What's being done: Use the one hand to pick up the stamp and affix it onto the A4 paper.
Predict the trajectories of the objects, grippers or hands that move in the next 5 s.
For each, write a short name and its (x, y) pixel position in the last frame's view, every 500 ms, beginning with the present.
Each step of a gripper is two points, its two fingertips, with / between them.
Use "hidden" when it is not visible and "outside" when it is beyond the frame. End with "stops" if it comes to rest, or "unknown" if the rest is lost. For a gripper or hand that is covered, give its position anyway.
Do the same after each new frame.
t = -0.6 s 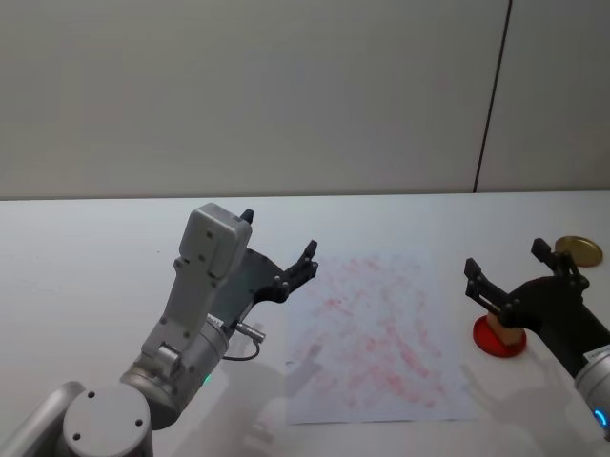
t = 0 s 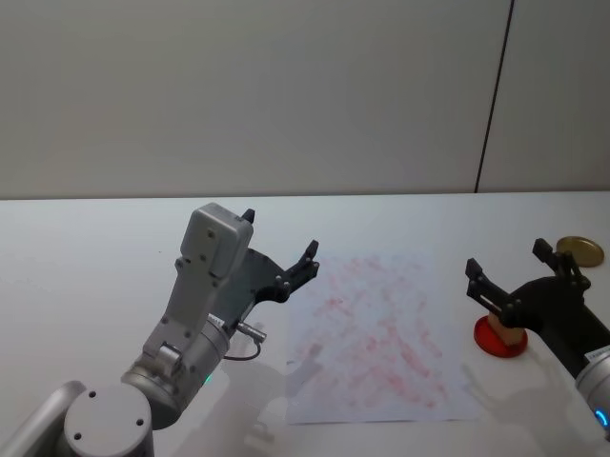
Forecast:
wooden block stamp: (505, 324) (505, 324) (505, 324) (505, 324) (504, 324) (502, 324) (498, 319) (481, 293) (438, 293) (419, 318) (411, 338)
robot's right gripper: (468, 268)/(531, 248) (474, 270)/(534, 248) (478, 292)/(533, 268) (477, 317)/(529, 293) (483, 319)/(523, 303) (493, 320)/(508, 314) (490, 318)/(502, 313) (468, 294)/(480, 287) (427, 296)/(436, 288) (406, 324)/(414, 315) (400, 345)/(408, 335)

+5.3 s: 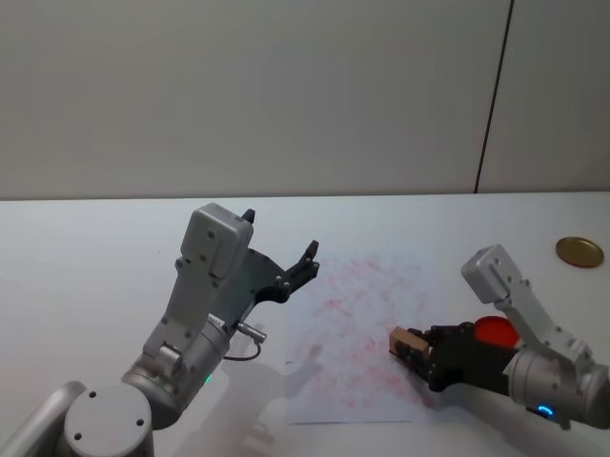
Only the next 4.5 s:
wooden block stamp: (408, 346) (413, 335) (417, 324) (443, 324) (469, 324) (485, 326) (487, 330) (486, 334) (481, 336) (481, 337)
round red ink pad: (497, 337) (497, 337) (497, 337) (496, 337) (496, 337) (495, 338) (493, 339) (490, 342) (486, 345) (486, 345)
robot's right gripper: (398, 352)/(406, 342) (396, 355)/(404, 345) (408, 328)/(417, 318) (434, 319)/(444, 310) (460, 326)/(470, 317) (477, 328)/(488, 320) (481, 333)/(491, 326) (469, 343)/(499, 323) (462, 325)/(509, 294) (460, 307)/(510, 275)

